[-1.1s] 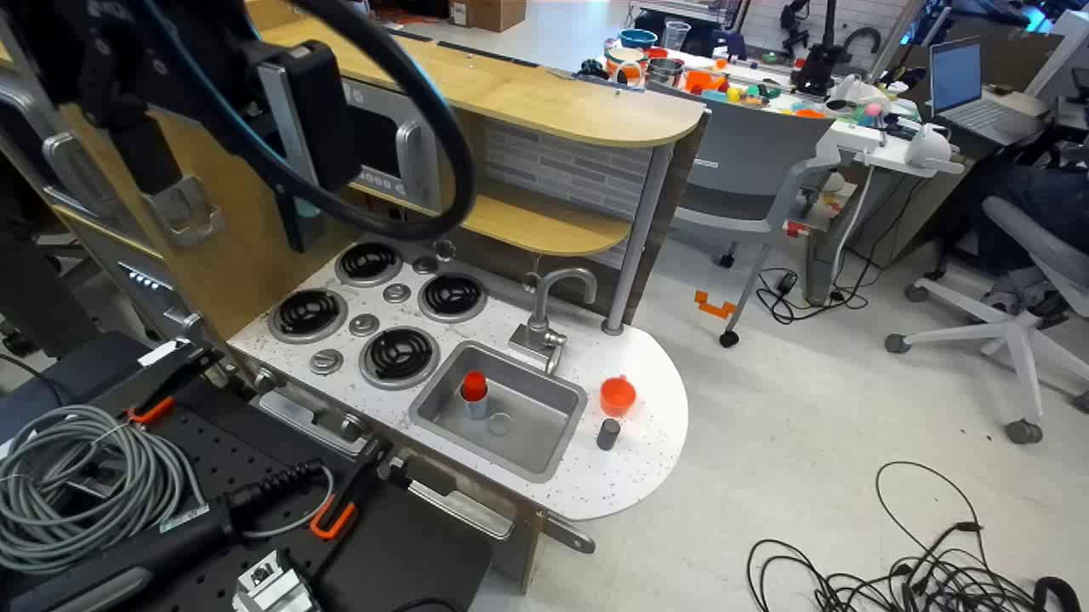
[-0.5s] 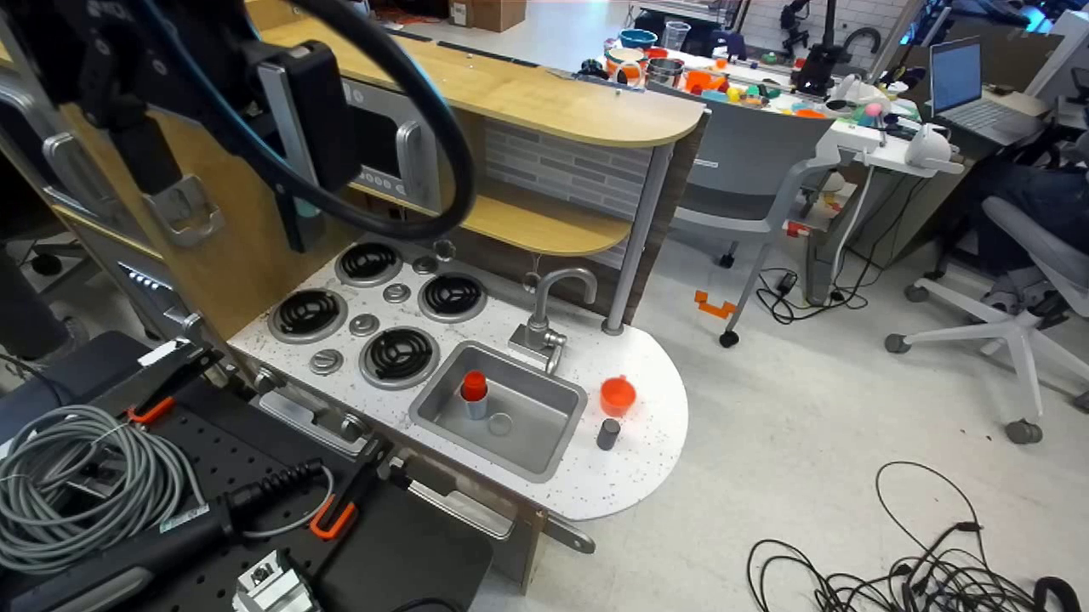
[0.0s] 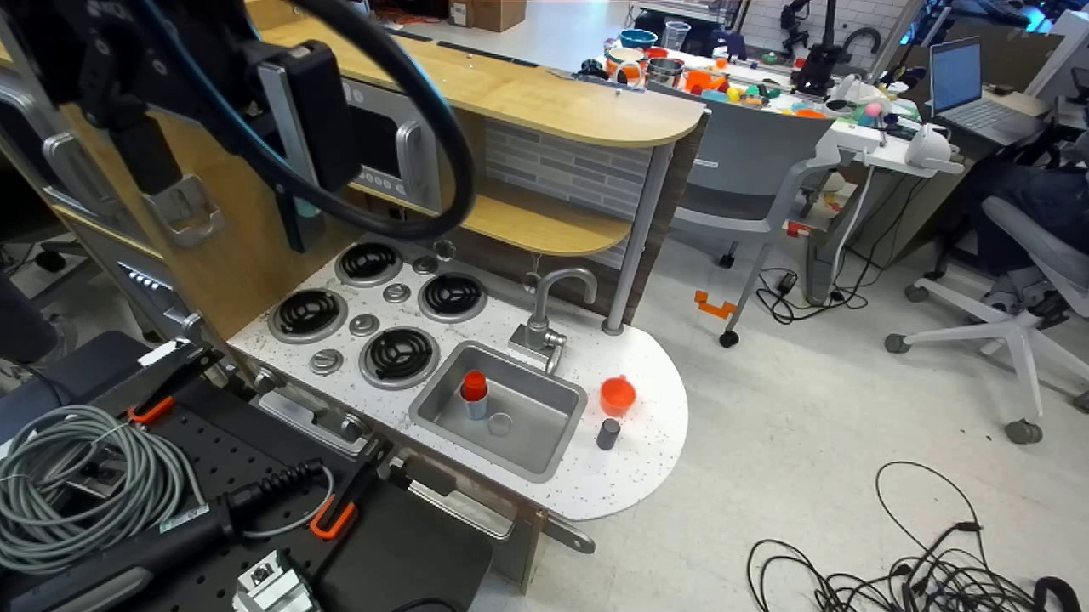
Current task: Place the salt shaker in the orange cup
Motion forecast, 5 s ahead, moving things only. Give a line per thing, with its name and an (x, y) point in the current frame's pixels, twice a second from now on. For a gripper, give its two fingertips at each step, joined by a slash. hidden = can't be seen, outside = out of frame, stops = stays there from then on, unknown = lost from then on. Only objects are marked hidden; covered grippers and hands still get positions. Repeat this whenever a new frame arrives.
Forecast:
gripper: (304, 240)/(170, 188) (307, 241)/(174, 189) (439, 319)/(336, 274) (550, 406)/(468, 371) (625, 450)/(552, 420) (668, 457)/(601, 433) (654, 441)/(593, 420) (655, 442)/(597, 424) (646, 433)/(590, 416) (640, 442)/(585, 424) (639, 439)/(585, 422)

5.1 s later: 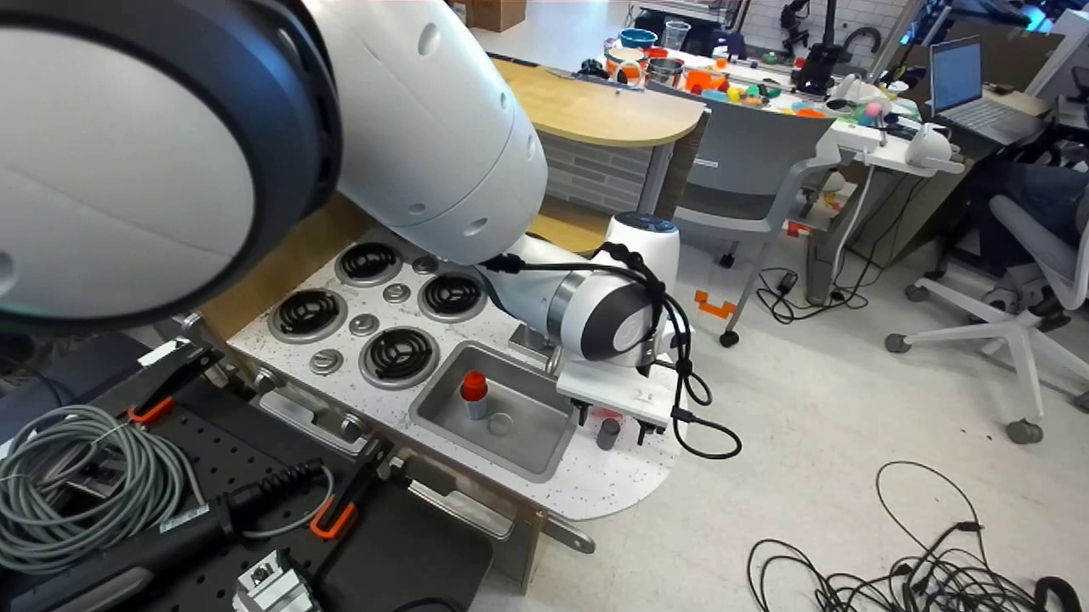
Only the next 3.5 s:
gray salt shaker: (607, 433) (608, 432) (616, 413) (624, 391) (623, 387) (619, 392) stops
gripper: (637, 439)/(584, 421) (619, 440)/(595, 431) (624, 419)/(606, 412) (633, 387)/(615, 380) (635, 396)/(617, 388) (623, 396)/(606, 389) (637, 400)/(599, 384) (673, 393)/(618, 372)

